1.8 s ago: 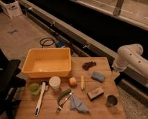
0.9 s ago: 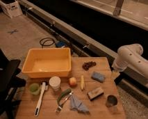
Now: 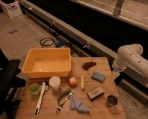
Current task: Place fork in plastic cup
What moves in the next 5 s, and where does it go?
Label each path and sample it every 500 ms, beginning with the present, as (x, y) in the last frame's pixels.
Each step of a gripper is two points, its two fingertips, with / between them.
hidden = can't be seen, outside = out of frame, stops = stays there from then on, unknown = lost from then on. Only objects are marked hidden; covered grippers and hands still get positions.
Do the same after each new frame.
robot's right gripper: (111, 79)/(112, 67) (110, 80)/(110, 68) (99, 84)/(96, 71) (86, 95)/(79, 81) (85, 96)/(77, 83) (79, 95)/(70, 83) (70, 99)/(59, 89) (69, 104)/(58, 94) (69, 105)/(58, 95) (69, 109)/(59, 98) (69, 110)/(59, 99)

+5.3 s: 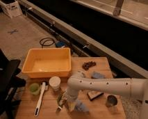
metal fork: (64, 103) (64, 103) (64, 102) (64, 102) (63, 102) (64, 101) (63, 97) (64, 89) (57, 82) (50, 79) (48, 78)
robot's right gripper: (70, 111)/(62, 99) (70, 111)/(63, 98) (68, 110)/(62, 97) (65, 106)/(63, 101) (64, 104)/(64, 103) (64, 104)/(63, 103) (65, 99)/(64, 98) (67, 91)/(66, 90) (60, 82)/(59, 81) (50, 79)/(49, 78) (50, 79)/(49, 78)

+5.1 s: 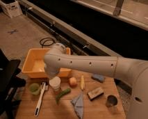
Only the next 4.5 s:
metal fork: (48, 78) (42, 75) (37, 76) (37, 78) (38, 80) (39, 81) (39, 81) hidden hidden hidden
green plastic cup: (35, 89) (35, 89) (35, 89) (35, 89) (35, 89) (35, 89) (35, 89) (35, 91) (35, 93) (36, 94)
robot's right gripper: (50, 79)/(49, 78) (43, 76)/(42, 76) (38, 77)/(37, 76) (37, 77)/(36, 77) (36, 78)/(35, 78) (39, 80)/(34, 78) (44, 82)/(30, 77) (45, 83)/(29, 77) (47, 78)/(30, 72) (55, 73)/(40, 63)

